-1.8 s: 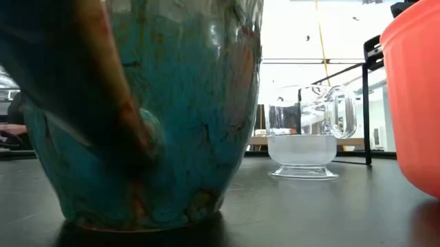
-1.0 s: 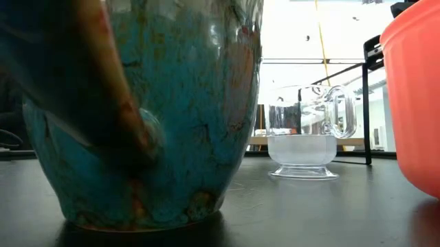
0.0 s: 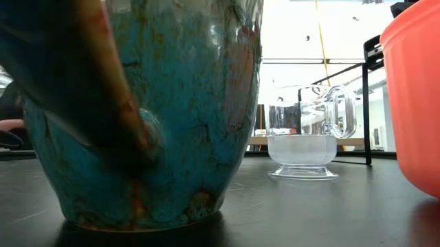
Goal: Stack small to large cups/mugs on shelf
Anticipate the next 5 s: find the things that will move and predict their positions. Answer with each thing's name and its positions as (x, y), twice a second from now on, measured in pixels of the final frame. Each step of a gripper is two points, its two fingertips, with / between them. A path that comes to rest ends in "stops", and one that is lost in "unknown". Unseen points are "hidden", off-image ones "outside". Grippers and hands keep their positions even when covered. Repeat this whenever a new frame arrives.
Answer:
right gripper: (393, 43)/(406, 43) (393, 43)/(406, 43) (393, 43)/(406, 43) (393, 43)/(406, 43) (393, 43)/(406, 43) (400, 32)/(413, 32) (402, 23)/(419, 23) (391, 16)/(414, 17) (378, 9)/(407, 11) (368, 3)/(402, 5) outside

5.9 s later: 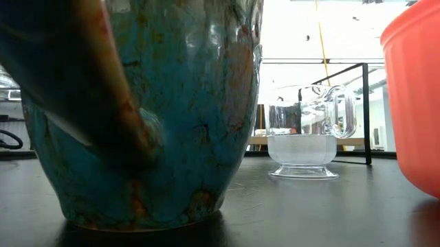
teal glazed ceramic mug: (136, 96) (136, 96) (136, 96) (136, 96) (136, 96) (136, 96) (136, 96) (144, 95) (167, 93) (184, 90) (170, 79)
right gripper: outside outside outside outside (172, 0)/(223, 0) (168, 7)/(220, 8) (171, 27)/(223, 29) (180, 33)/(217, 34) (195, 35)/(212, 36) (199, 34)/(208, 35) (190, 25)/(198, 26)

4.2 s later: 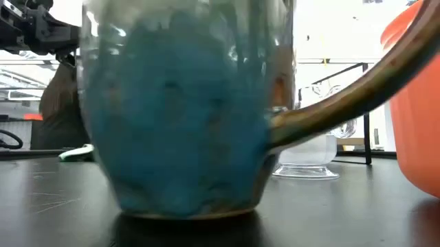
teal glazed ceramic mug: (196, 91) (177, 90) (171, 60) (175, 27) (180, 7) (203, 1) (223, 14) (228, 33) (223, 41) (210, 64) (199, 80)
right gripper: (206, 36)/(216, 37) (194, 32)/(203, 34) (191, 12)/(199, 14) outside outside outside (237, 3)/(243, 5) (235, 14)/(241, 16) (228, 22)/(234, 24) (213, 45)/(219, 47) (201, 61)/(208, 63)

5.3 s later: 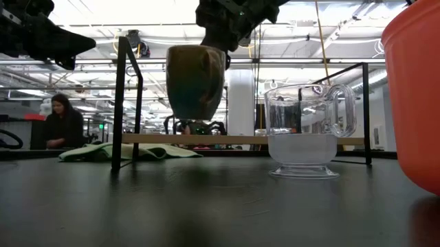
teal glazed ceramic mug: (195, 81) (188, 87) (186, 87) (185, 94) stops
right gripper: (197, 62)/(203, 64) (191, 69)/(197, 71) (190, 69)/(196, 71) (189, 75)/(195, 77) (187, 78)/(195, 80) (184, 78)/(196, 80) (180, 74)/(196, 78) (186, 54)/(201, 58) (225, 19)/(236, 20) (267, 19)/(278, 20) (300, 4)/(313, 5)

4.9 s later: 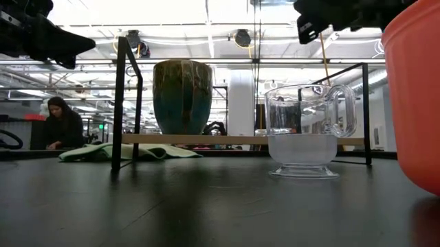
left gripper: (96, 45)/(93, 42) (96, 44)/(93, 41) (97, 44)/(94, 41) (97, 44)/(94, 41) (97, 36)/(94, 34) (97, 35)/(94, 32) (97, 36)/(94, 33) (97, 39)/(94, 36) stops
right gripper: (295, 5)/(307, 7) (315, 0)/(330, 0) (323, 0)/(340, 0) outside outside outside outside outside (421, 23)/(439, 23) (416, 49)/(439, 48) (419, 69)/(439, 65)

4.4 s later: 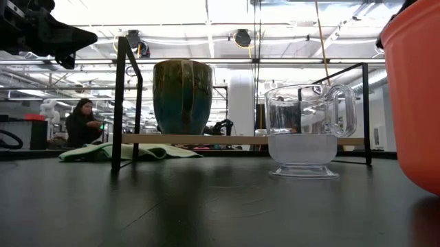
orange plastic mug: (421, 97) (424, 97) (426, 96) (436, 73) (430, 75) (422, 71) (415, 64) (407, 56) (368, 38) (335, 38) (296, 52)
clear glass mug: (306, 129) (306, 129) (306, 129) (306, 129) (306, 129) (304, 129) (301, 129) (298, 129) stops
left gripper: (97, 39)/(94, 36) (96, 42)/(93, 39) (96, 44)/(93, 41) (96, 44)/(93, 42) (95, 47)/(92, 45) (95, 48)/(92, 45) (95, 48)/(93, 45) (96, 48)/(93, 45) (95, 49)/(92, 47) stops
right gripper: (416, 45)/(439, 45) (418, 65)/(439, 62) (421, 86)/(439, 79) (433, 99)/(439, 87) (420, 67)/(433, 59) (411, 53)/(425, 47) (406, 46)/(418, 41) (400, 39)/(410, 35) (367, 21)/(375, 19) (335, 19)/(343, 17) (296, 34)/(303, 32)

